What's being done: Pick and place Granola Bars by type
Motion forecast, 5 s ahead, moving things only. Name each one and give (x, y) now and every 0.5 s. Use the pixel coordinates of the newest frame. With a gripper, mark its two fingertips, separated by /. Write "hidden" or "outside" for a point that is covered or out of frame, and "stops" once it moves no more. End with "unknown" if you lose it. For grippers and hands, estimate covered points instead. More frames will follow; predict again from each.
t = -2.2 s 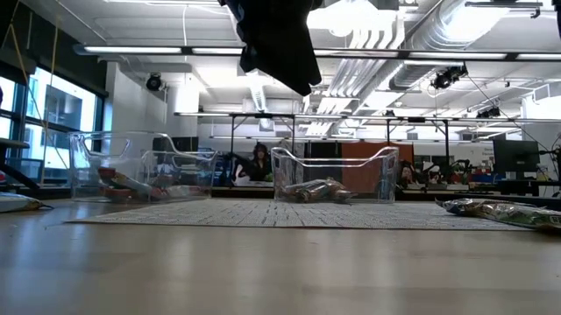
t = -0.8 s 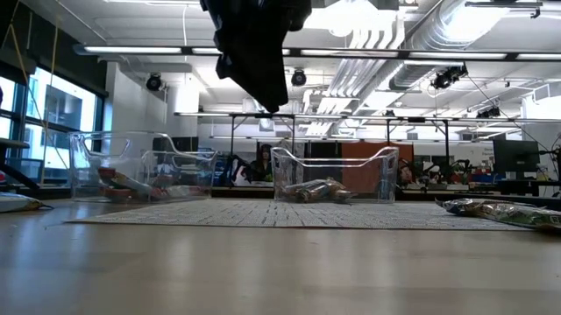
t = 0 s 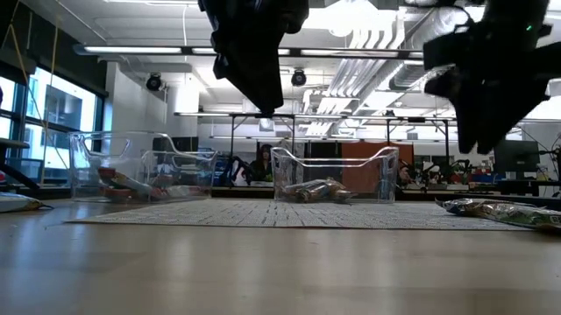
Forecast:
dark foil granola bar: (486, 207) (488, 207) (496, 204) (494, 199) (493, 197) hidden hidden hidden hidden hidden hidden
robot's left gripper: (272, 114)/(280, 108) (272, 114)/(280, 108) (272, 114)/(280, 108) (272, 114)/(280, 108) (272, 114)/(280, 108) (272, 114)/(280, 108) (273, 113)/(282, 107) (273, 113)/(283, 107) (212, 98)/(221, 94) (152, 46)/(156, 44) (31, 140)/(49, 145)
robot's right gripper: (477, 152)/(463, 150) (474, 172)/(464, 173) (485, 214)/(474, 212) (484, 213)/(482, 213) (481, 170)/(481, 170) outside outside outside outside outside outside

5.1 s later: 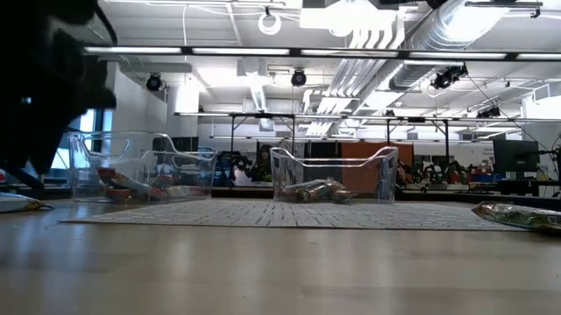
white and yellow granola bar: (16, 203) (50, 176) (84, 148) (118, 121) hidden hidden hidden hidden hidden hidden hidden
robot's left gripper: (25, 162)/(46, 167) outside/(22, 202) (2, 211)/(25, 215) (138, 135)/(144, 133) outside outside outside outside outside outside (365, 6)/outside
robot's right gripper: outside outside/(386, 6) (400, 1)/(392, 9) outside/(388, 0) outside outside outside outside outside (386, 13)/(385, 13) outside

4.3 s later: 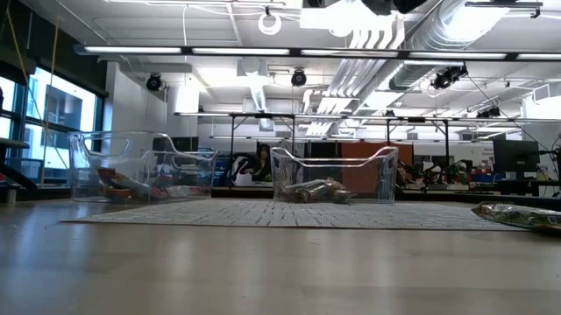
green granola bar: (522, 216) (522, 216) (522, 216) (522, 216) (522, 216) (522, 216) (522, 216) (522, 216) (522, 214) (522, 205) (517, 209)
robot's left gripper: outside outside (377, 24)/outside (382, 40)/(387, 14) (385, 40)/(391, 13) (375, 45)/(384, 14) (346, 42)/(354, 20) (334, 59)/(341, 40) stops
robot's right gripper: outside (478, 40)/(477, 40) outside outside outside outside (469, 133)/(463, 137) (471, 182)/(465, 184) (495, 202)/(487, 205) (495, 211)/(488, 214) (472, 199)/(472, 199)

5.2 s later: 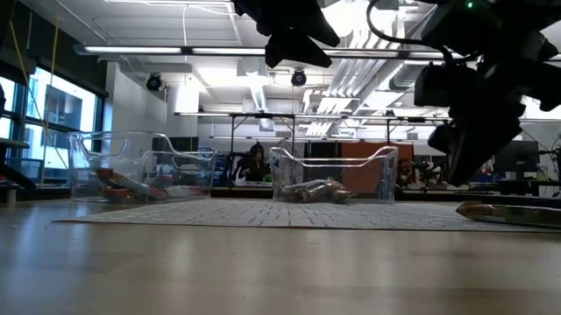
green granola bar: (514, 215) (514, 215) (513, 215) (512, 215) (503, 210) (446, 172) (350, 114) (348, 148) (351, 186) (358, 195) (358, 195)
robot's left gripper: (331, 62)/(338, 43) (331, 63)/(338, 44) (331, 62)/(338, 43) (331, 62)/(338, 44) (331, 62)/(338, 44) (331, 62)/(338, 43) (333, 60)/(340, 41) (326, 68)/(334, 52) (321, 73)/(329, 57) (241, 42)/(246, 26) (155, 49)/(157, 36)
robot's right gripper: (455, 185)/(455, 185) (472, 180)/(469, 181) (506, 188)/(499, 197) (497, 204)/(494, 210) (493, 215)/(489, 217) (413, 167)/(413, 167) (345, 94)/(345, 94) (346, 132)/(346, 132) (345, 137)/(348, 136) (363, 64)/(365, 68) (440, 25)/(435, 33)

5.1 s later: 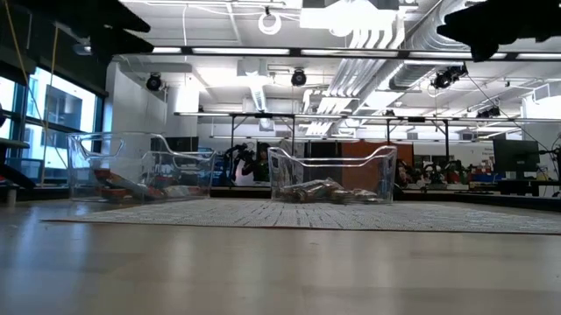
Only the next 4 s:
robot's left gripper: (155, 49)/(154, 31) (142, 78)/(140, 64) (151, 106)/(148, 94) stops
robot's right gripper: (441, 22)/(436, 30) (437, 52)/(431, 59) (434, 66)/(428, 73) stops

